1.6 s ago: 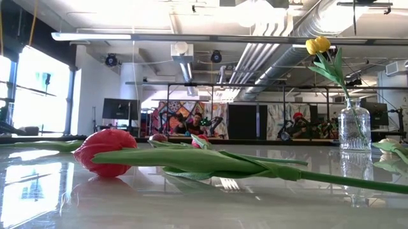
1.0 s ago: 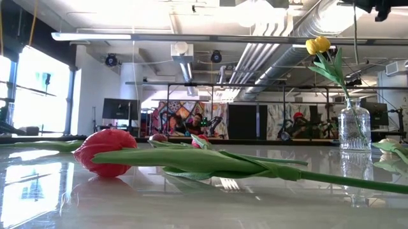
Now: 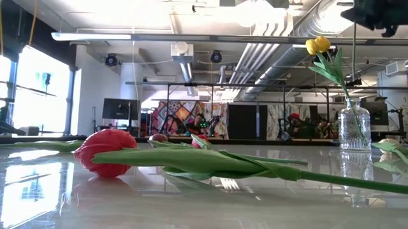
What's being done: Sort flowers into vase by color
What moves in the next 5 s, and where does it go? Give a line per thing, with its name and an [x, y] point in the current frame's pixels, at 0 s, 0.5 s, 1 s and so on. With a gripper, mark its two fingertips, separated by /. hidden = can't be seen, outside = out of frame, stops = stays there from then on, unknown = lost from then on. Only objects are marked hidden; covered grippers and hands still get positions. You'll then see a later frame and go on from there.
pale pink tulip: [354, 35] [354, 39] [354, 43] [351, 50] [348, 59] [351, 68] [348, 78] stops
robot's right gripper: [341, 14]/[341, 14] [344, 27]/[344, 27] [342, 33]/[342, 33] [342, 43]/[342, 43] [338, 59]/[338, 59] [343, 68]/[343, 68] [343, 70]/[347, 70] [349, 58]/[357, 60] [351, 43]/[358, 46] [347, 31]/[354, 35] [340, 21]/[345, 25]

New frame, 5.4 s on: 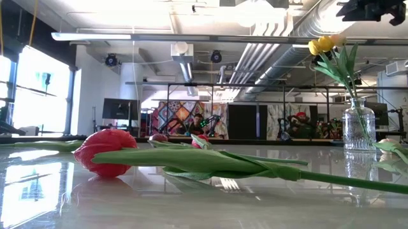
robot's left gripper: outside outside outside outside outside outside outside outside [256, 27]/[262, 11] [315, 64]/[326, 51] [368, 100]/[387, 91]
robot's right gripper: [336, 15]/[341, 19] outside/[331, 4] outside outside outside outside outside outside outside/[316, 1] outside/[337, 7] [348, 3]/[355, 11]

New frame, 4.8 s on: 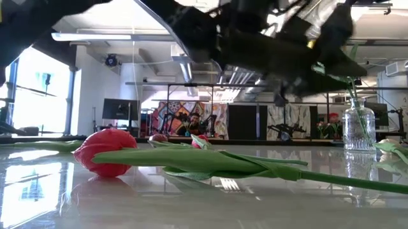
cream tulip: [395, 149] [395, 149] [395, 149] [395, 149] [393, 150] [384, 154] [377, 154] [376, 155] [377, 156] [374, 156] [367, 153]
robot's left gripper: [352, 83]/[368, 71] [373, 113]/[395, 109] [384, 116]/outside [387, 131]/outside [399, 163]/outside [403, 162]/[404, 162] [388, 112]/[390, 111] [378, 124]/[403, 117] [380, 148]/[401, 147] [365, 167]/[374, 168] [372, 157]/[372, 157]
robot's right gripper: outside/[346, 7] [359, 12]/[366, 19] [361, 15]/[368, 22] [355, 11]/[362, 18] [352, 13]/[359, 20] [349, 15]/[356, 22] [355, 21]/[362, 27] [357, 23]/[363, 29] [344, 24]/[349, 30] stops

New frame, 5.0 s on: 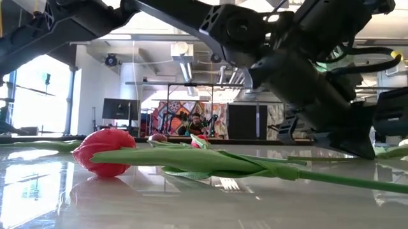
cream tulip: [367, 153] [358, 100] [322, 25] hidden hidden hidden hidden hidden hidden hidden hidden
robot's left gripper: [372, 157]/[372, 157] [339, 88]/[339, 88] [291, 5]/[291, 5] outside outside outside outside outside outside outside outside
robot's right gripper: [344, 25]/[349, 31] outside outside outside outside outside outside outside outside outside outside

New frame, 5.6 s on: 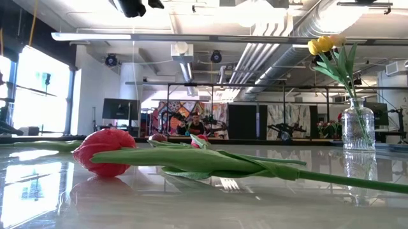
cream tulip: hidden hidden hidden hidden hidden hidden hidden hidden [355, 35] [354, 37] [350, 43]
robot's left gripper: outside outside [204, 10]/[205, 2] [203, 14]/[205, 3] stops
robot's right gripper: outside outside outside outside outside outside outside outside [336, 18]/[336, 18] [339, 28]/[339, 28] [337, 28]/[337, 28]

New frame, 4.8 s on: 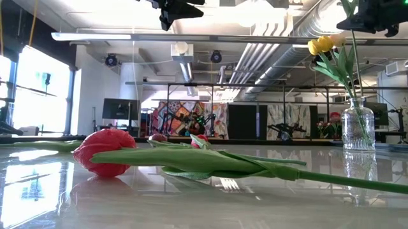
cream tulip: [354, 38] [345, 50] [346, 58] [347, 69] [347, 76] stops
robot's right gripper: [337, 27]/[337, 27] [332, 45]/[332, 45] [334, 53]/[334, 53] [332, 58]/[336, 59] [337, 52]/[341, 54] [338, 42]/[342, 45] [345, 20]/[349, 23] [342, 20]/[344, 24] [336, 12]/[337, 18] outside/[335, 4] outside

